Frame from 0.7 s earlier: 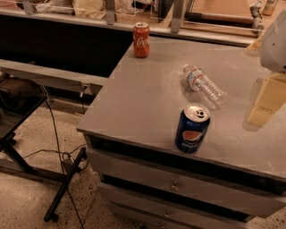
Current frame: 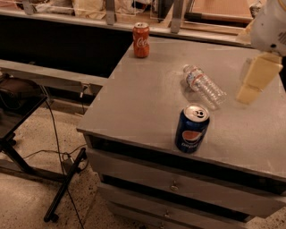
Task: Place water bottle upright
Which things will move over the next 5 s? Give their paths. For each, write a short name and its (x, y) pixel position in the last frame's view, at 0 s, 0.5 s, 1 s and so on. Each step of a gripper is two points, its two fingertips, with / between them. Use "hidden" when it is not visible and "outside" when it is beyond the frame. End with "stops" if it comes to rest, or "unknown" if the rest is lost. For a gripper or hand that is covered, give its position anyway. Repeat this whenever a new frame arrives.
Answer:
clear plastic water bottle: (204, 86) (204, 86) (204, 86) (204, 86) (204, 86) (203, 88) (202, 87) (202, 76) (201, 72) (200, 72) (204, 66)
robot gripper with yellow fingers: (241, 105)/(238, 39) (213, 89)/(216, 39) (189, 82)/(205, 45) (173, 80)/(204, 53) (168, 80)/(208, 61) (175, 81)/(198, 68) (176, 81)/(189, 70) (174, 71)/(185, 61) (172, 68)/(183, 57) (172, 67)/(182, 56) (180, 57)/(187, 46)

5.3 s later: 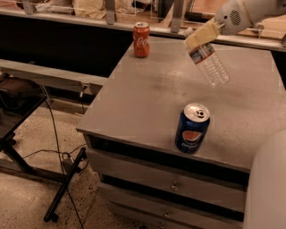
clear plastic water bottle: (208, 60) (208, 43) (206, 32) (206, 32) (205, 33) (205, 36) (203, 45) (201, 57) (200, 62) (203, 75) (203, 76)
robot gripper with yellow fingers: (187, 47)/(193, 37) (196, 19)/(199, 10) (202, 3)/(204, 0) (202, 4)/(204, 0) (201, 4)/(204, 0) (201, 10)/(205, 3) (200, 25)/(206, 11) (200, 39)/(207, 25) (200, 46)/(208, 32) (207, 63)/(212, 38) (216, 79)/(223, 38)

